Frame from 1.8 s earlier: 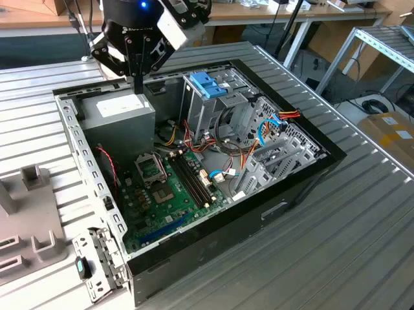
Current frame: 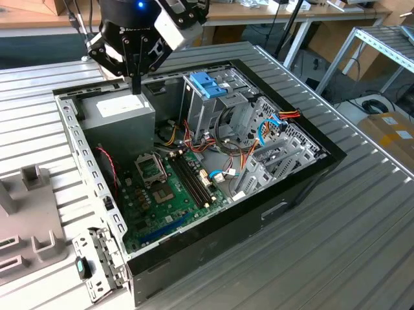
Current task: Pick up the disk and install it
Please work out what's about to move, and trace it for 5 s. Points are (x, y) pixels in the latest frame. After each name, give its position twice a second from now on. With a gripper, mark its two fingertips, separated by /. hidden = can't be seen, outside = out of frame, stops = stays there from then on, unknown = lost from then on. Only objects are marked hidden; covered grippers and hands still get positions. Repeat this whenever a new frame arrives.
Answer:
gripper: (137, 94)/(136, 94) (136, 94)/(136, 94) (135, 94)/(135, 94) (133, 94)/(133, 94) (132, 95)/(132, 95) (130, 95)/(130, 95) (129, 95)/(129, 95) (127, 96)/(127, 96) (126, 96)/(125, 96) (124, 96)/(123, 96) (122, 97)/(122, 97)

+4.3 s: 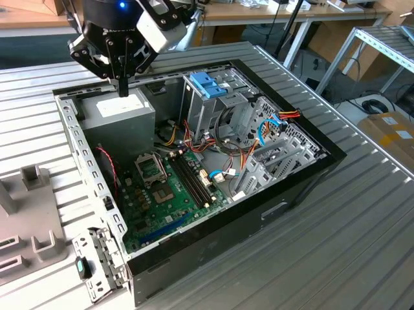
gripper: (124, 96)/(124, 96) (123, 97)/(122, 97) (121, 97)/(120, 97) (119, 97)/(118, 97) (116, 98)/(116, 98) (114, 98)/(114, 98) (112, 99)/(112, 99) (111, 99)/(111, 99) (110, 99)/(109, 99) stops

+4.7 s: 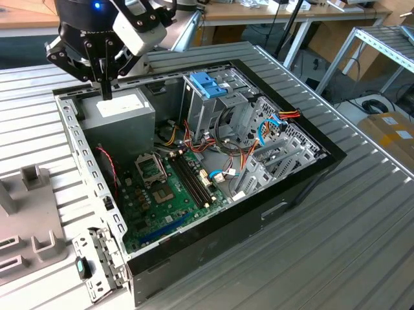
gripper: (108, 100)/(108, 100) (107, 100)/(107, 100) (106, 100)/(106, 100) (105, 100)/(105, 100) (104, 100)/(104, 101) (103, 101)/(103, 101) (102, 101)/(101, 101) (101, 101)/(100, 101) stops

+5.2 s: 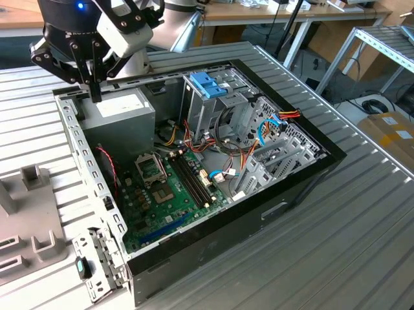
gripper: (97, 102)/(97, 102) (96, 102)/(95, 102) (94, 102)/(94, 102) (94, 103)/(93, 103) (93, 103)/(92, 103) (92, 103)/(92, 103) (91, 103)/(91, 103) (91, 103)/(90, 103) (89, 103)/(89, 104) stops

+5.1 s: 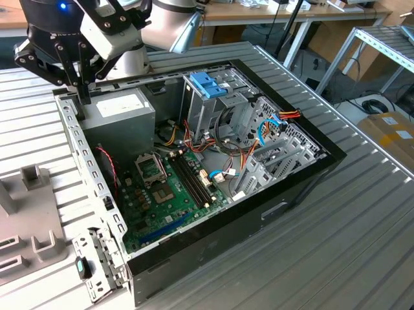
gripper: (87, 104)/(87, 104) (86, 104)/(85, 104) (85, 104)/(84, 105) (84, 105)/(83, 105) (83, 105)/(82, 105) (82, 105)/(81, 105) (81, 105)/(80, 105) (80, 105)/(79, 106) stops

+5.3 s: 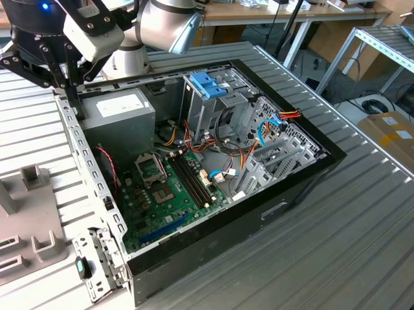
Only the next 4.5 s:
gripper: (76, 106)/(75, 106) (74, 107)/(74, 107) (73, 107)/(73, 107) (72, 107)/(72, 107) (71, 107)/(70, 108) (69, 108)/(69, 108) (67, 108)/(67, 108) (66, 109)/(65, 109) (63, 109)/(63, 109) (61, 109)/(61, 109)

